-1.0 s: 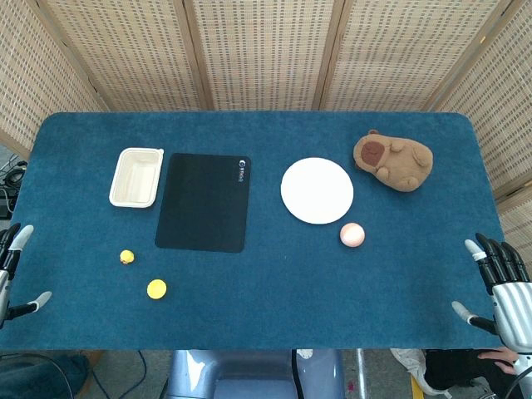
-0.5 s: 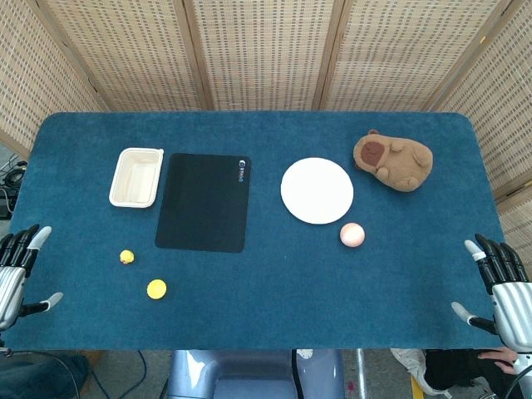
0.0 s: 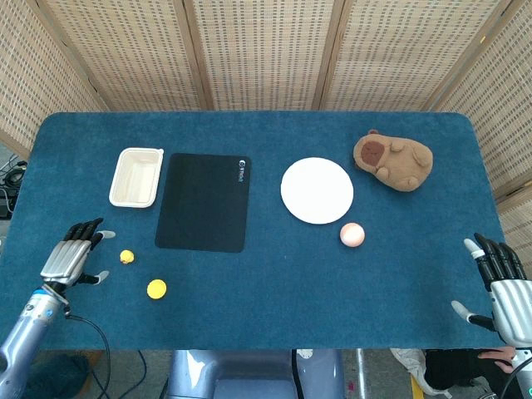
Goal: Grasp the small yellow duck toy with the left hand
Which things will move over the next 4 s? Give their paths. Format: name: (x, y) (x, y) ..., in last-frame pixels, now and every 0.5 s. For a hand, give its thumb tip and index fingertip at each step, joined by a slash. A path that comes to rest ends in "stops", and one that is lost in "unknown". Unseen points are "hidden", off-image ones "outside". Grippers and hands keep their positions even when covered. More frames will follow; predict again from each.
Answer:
small yellow duck toy: (127, 257) (127, 257) (127, 257) (125, 260) (130, 260) (153, 286) stops
left robot hand: (107, 273)/(114, 234) (127, 264)/(135, 239) (125, 265)/(130, 249) (123, 267)/(127, 253) (128, 267)/(134, 252) (149, 293)/(158, 278) (152, 297)/(160, 281) (147, 293)/(157, 266) (135, 286)/(141, 225)

